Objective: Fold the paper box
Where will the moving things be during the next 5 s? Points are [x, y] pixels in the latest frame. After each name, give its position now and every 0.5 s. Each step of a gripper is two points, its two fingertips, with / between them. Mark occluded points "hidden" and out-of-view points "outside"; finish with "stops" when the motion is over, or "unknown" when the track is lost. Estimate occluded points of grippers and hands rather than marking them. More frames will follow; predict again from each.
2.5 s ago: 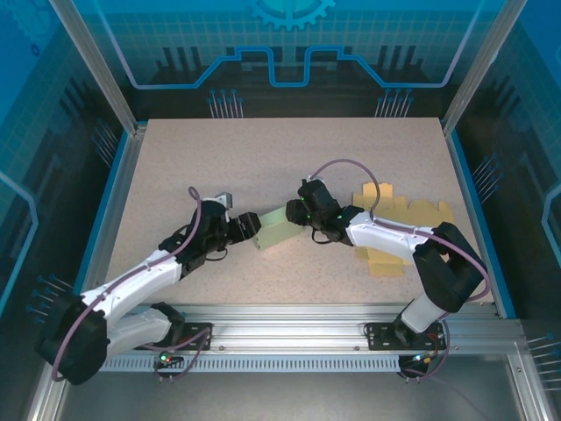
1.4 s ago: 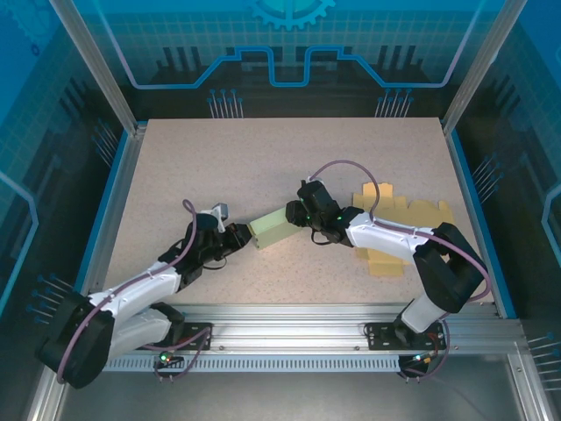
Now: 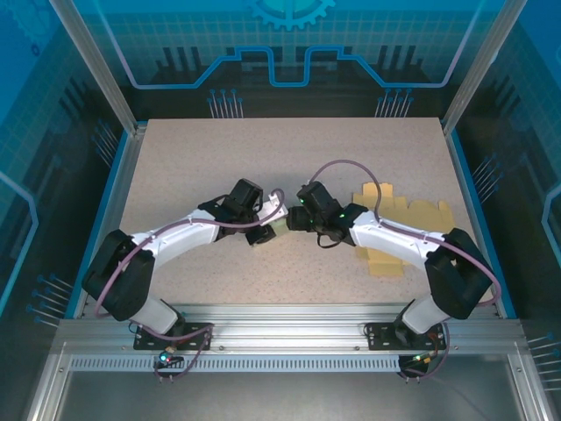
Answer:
green paper box: [272, 227] [263, 206] [255, 185] [253, 181] [253, 181] [253, 181] [253, 181] [253, 181] [253, 181] hidden [253, 181]
yellow paper box: [401, 229] [401, 229] [401, 229] [400, 229] [399, 229] [371, 218] [340, 215] [336, 217] [324, 218] [303, 221] [305, 227]
robot's left gripper: [266, 220]/[272, 232] [256, 194]/[261, 206] [249, 171]/[257, 197] [247, 164]/[266, 187] [223, 175]/[256, 177] [249, 200]/[275, 193] [273, 226]/[293, 221] [293, 220]/[298, 219] [295, 204]/[295, 204] [276, 181]/[276, 181] [298, 195]/[298, 196]
robot's right gripper: [292, 217]/[312, 216] [331, 205]/[364, 208] [389, 210]/[420, 224] [429, 227]/[454, 251] [431, 226]/[453, 248] [398, 214]/[421, 230] [361, 209]/[385, 221] [358, 209]/[382, 221] [356, 206]/[383, 218] [358, 204]/[387, 210] [360, 202]/[387, 211]

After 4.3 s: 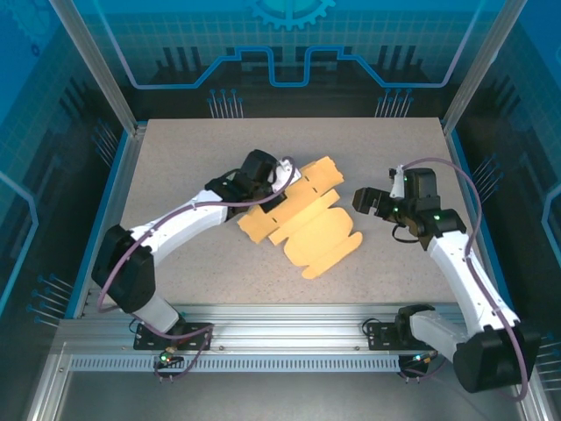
yellow paper box: [303, 218] [303, 225] [309, 230] [313, 234] [313, 233] [314, 232] [314, 232] [314, 229] stops
robot's left gripper: [279, 187]/[279, 188] [288, 188]/[288, 189] [307, 197]/[308, 198] [308, 194]/[308, 195] [310, 190]/[310, 191] [309, 196]/[309, 197] [295, 195]/[296, 202] [289, 197]/[289, 197] stops
robot's right gripper: [358, 198]/[386, 205] [361, 205]/[389, 213] [346, 197]/[367, 207] [329, 180]/[346, 188] [325, 189]/[339, 196] [325, 195]/[330, 198] [326, 195]/[328, 196] [325, 194]/[332, 198] [354, 209]/[366, 216] [351, 221]/[363, 228] [342, 214]/[354, 219]

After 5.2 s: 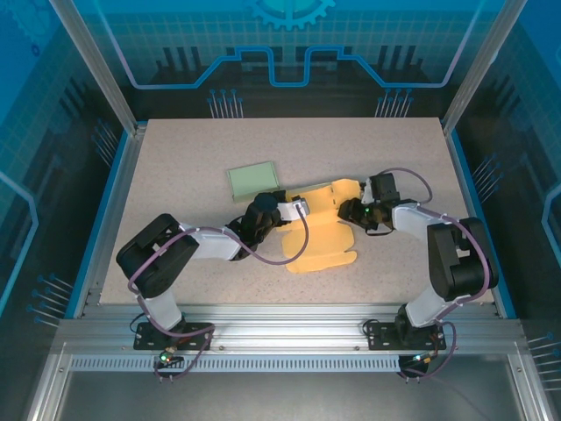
robot's right gripper: [340, 214]/[350, 218] [336, 210]/[346, 213] [332, 209]/[342, 213] [327, 211]/[337, 214] [328, 212]/[339, 216] [362, 198]/[376, 205] [376, 187]/[387, 195] [356, 188]/[366, 194] [351, 204]/[361, 208] [339, 211]/[350, 214] [331, 209]/[342, 210]

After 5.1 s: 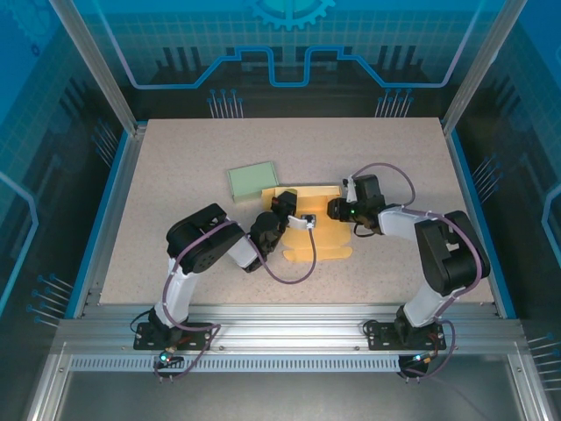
yellow paper box: [312, 220] [314, 221] [317, 222] [319, 223] [320, 226] stops
robot's left gripper: [294, 192]/[294, 192] [299, 190]/[298, 200] [291, 186]/[304, 205] [247, 183]/[283, 191] [239, 204]/[270, 201] [255, 207]/[282, 200] [264, 212]/[289, 204] [280, 210]/[303, 203] [267, 216]/[289, 207] [276, 236]/[297, 229] [288, 227]/[311, 220]
robot's right gripper: [330, 208]/[341, 208] [334, 205]/[336, 205] [338, 206]/[340, 205] [342, 207]/[344, 206] [345, 211]/[347, 211] stops

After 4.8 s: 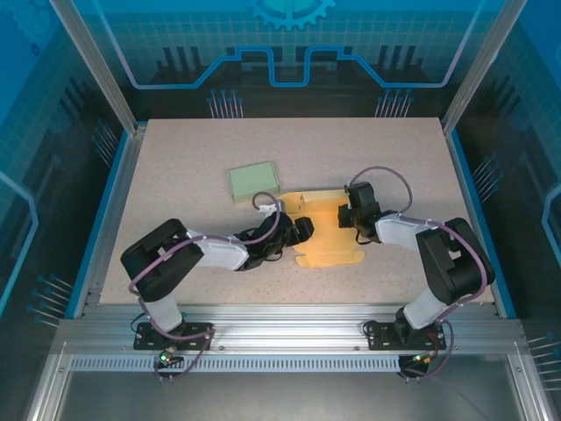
robot's left gripper: [286, 231]/[308, 224] [286, 226]/[311, 219] [286, 221]/[311, 214] [297, 215]/[318, 212] [307, 210]/[327, 208] [292, 214]/[313, 213] [249, 201]/[266, 199] [255, 196]/[271, 196] [269, 206]/[286, 208] [280, 214]/[298, 218] [288, 211]/[305, 218]

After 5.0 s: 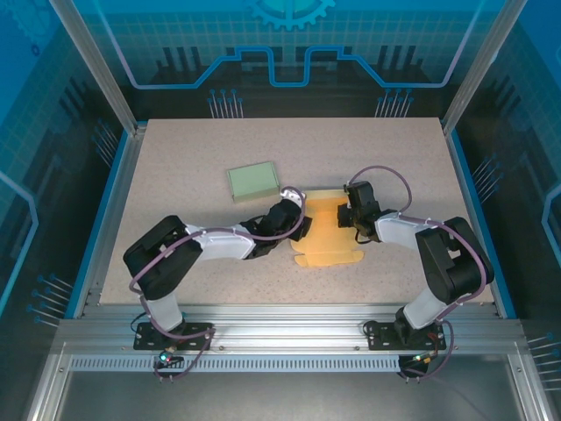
yellow paper box: [327, 228] [325, 226] [324, 228] [317, 239] [304, 251] [303, 252] [308, 246] [321, 242] [320, 234] [317, 229] [317, 230]
robot's left gripper: [288, 211]/[305, 218] [292, 200]/[305, 205] [297, 202]/[299, 203] [287, 214]/[289, 214] [281, 218]/[284, 218] [276, 221]/[290, 222] [267, 212]/[297, 214] [242, 214]/[271, 212] stops
robot's right gripper: [345, 211]/[347, 211] [345, 211]/[347, 210] [345, 212]/[347, 212] [339, 223]/[341, 223] [331, 238]/[333, 238] [326, 238]/[328, 239] [331, 231]/[333, 231] [333, 231]/[335, 230] [342, 222]/[343, 221] [335, 220]/[344, 210] [321, 210]/[333, 200]

